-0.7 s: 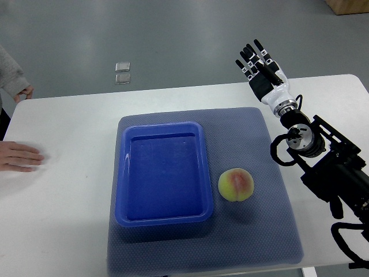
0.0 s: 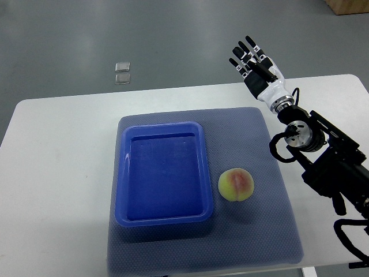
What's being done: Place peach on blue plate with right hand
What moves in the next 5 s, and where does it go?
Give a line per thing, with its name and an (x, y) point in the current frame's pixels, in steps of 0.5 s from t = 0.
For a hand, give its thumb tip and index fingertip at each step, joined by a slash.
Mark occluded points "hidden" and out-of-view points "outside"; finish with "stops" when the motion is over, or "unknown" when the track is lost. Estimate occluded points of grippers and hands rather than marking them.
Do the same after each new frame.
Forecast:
yellow-red peach: (236, 185) (236, 185) (236, 185) (236, 185) (236, 185) (236, 185) (236, 186) (238, 167) (241, 126) (210, 111) (163, 144)
black and white robot right hand: (252, 62)/(247, 38) (249, 104)/(225, 81) (247, 142)/(207, 119) (246, 163)/(209, 138) (246, 185)/(211, 157) (246, 196)/(214, 168) (244, 204)/(213, 175) (243, 185)/(217, 162) (242, 143)/(220, 124) (210, 128)/(188, 109) (162, 160)/(144, 143)

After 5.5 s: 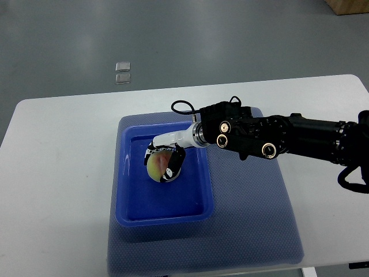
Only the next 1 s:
black and white robot right hand: (162, 181)/(145, 164) (146, 144)/(122, 110) (206, 69)/(193, 35)

